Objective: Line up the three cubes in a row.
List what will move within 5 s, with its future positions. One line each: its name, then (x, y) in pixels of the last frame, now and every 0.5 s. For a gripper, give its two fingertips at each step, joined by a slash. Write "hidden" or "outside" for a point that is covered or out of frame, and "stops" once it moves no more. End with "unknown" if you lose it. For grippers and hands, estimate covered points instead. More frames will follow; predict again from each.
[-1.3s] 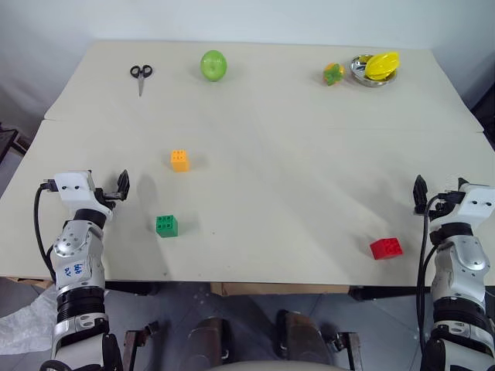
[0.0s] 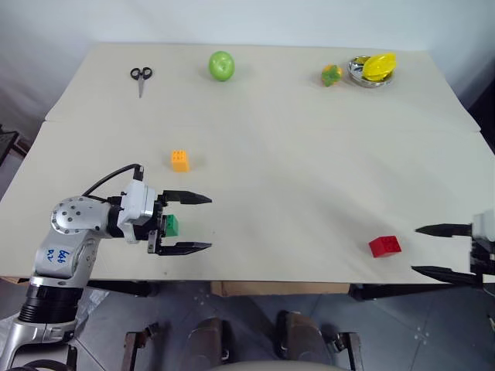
red cube: (386, 248) (380, 242) (351, 216) (326, 210) (312, 206) stops
green cube: (168, 226) (168, 226) (168, 226) (168, 226) (168, 226) (168, 226) (168, 226) (169, 220) (260, 192) (270, 199) (266, 200)
green pear: (221, 66) (232, 60) (229, 53) (231, 51) (234, 53) (238, 57) (227, 52) (236, 52) (241, 49) stops
left gripper: (212, 201)/(212, 245) (217, 199)/(218, 243) (215, 197)/(218, 242) (186, 191)/(197, 231) (133, 208)/(153, 237) (73, 244)/(100, 264) (162, 215)/(166, 251) (173, 209)/(176, 228) (266, 182)/(265, 202) (275, 189)/(274, 209) (211, 162)/(220, 191)
right gripper: (415, 230)/(411, 267) (386, 227)/(384, 256) (350, 207)/(343, 227) (324, 197)/(324, 224) (321, 195)/(322, 228) (345, 204)/(341, 242) (349, 220)/(347, 256) (361, 224)/(358, 262) (387, 201)/(376, 239) (386, 208)/(371, 244) (366, 195)/(351, 226)

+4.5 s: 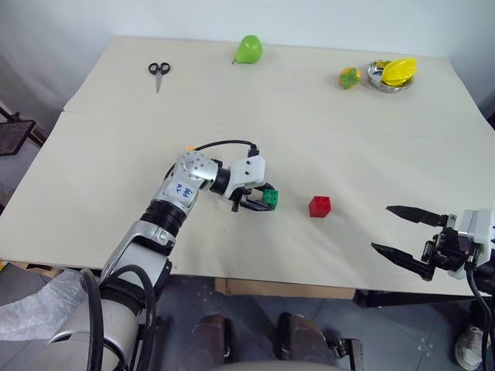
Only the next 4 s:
orange cube: (183, 160) (183, 160) (183, 160) (183, 160) (187, 159) (190, 158) (200, 170) (226, 192) (224, 201)
left gripper: (275, 189)/(274, 209) (211, 162)/(220, 191) (103, 203)/(134, 216) (128, 159)/(163, 166) (166, 155)/(192, 154) (177, 157)/(198, 159) (193, 167)/(205, 177) (222, 184)/(225, 202) (220, 193)/(223, 209)
right gripper: (386, 208)/(371, 244) (366, 195)/(351, 226) (348, 181)/(330, 212) (341, 182)/(326, 213) (338, 189)/(325, 220) (338, 193)/(324, 223) (345, 203)/(333, 234) (356, 216)/(346, 253) (346, 213)/(337, 249)

